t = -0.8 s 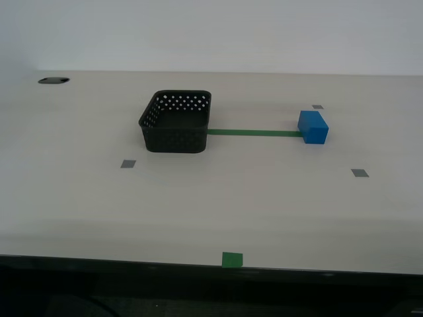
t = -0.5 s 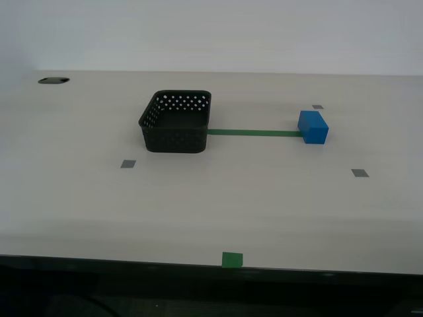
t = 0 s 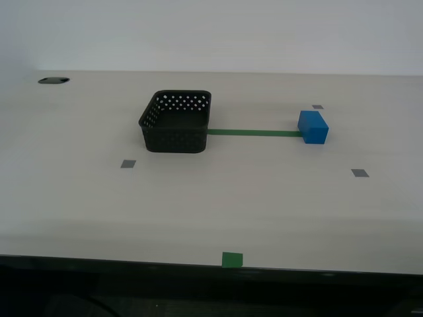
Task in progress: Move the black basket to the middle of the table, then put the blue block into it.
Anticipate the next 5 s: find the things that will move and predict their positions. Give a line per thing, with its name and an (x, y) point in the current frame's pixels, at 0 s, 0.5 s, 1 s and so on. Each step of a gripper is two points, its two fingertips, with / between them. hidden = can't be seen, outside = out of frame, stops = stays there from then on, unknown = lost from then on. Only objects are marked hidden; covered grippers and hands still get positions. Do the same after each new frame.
black perforated basket: (176, 122) (176, 122) (176, 122) (176, 122) (176, 122) (176, 122) (176, 122) (176, 122) (176, 123) (193, 123) (220, 119)
left gripper: outside outside outside outside (130, 55)/(133, 53) (146, 84)/(151, 83) (139, 98)/(156, 95) (145, 111)/(158, 108) (145, 118)/(153, 117) (160, 123)/(166, 122) (187, 123)/(193, 122)

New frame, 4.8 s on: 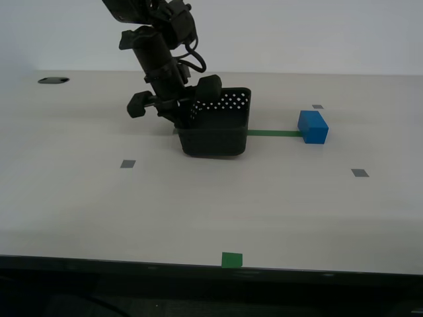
black perforated basket: (214, 122) (226, 116) (239, 110) (246, 109) (244, 117) (242, 125) stops
left gripper: (182, 125)/(188, 124) (194, 121)/(199, 119) (205, 116)/(210, 115) (212, 114)/(217, 112) (210, 114)/(217, 112) (200, 101)/(216, 99) (153, 41)/(164, 44) (97, 21)/(103, 22) (77, 18)/(83, 19) (83, 44)/(88, 45) (88, 71)/(93, 70)
right gripper: outside outside outside outside outside outside (353, 38)/(356, 41) (319, 75)/(322, 78) (314, 103)/(321, 105) (308, 114)/(324, 114) (303, 126)/(328, 124)

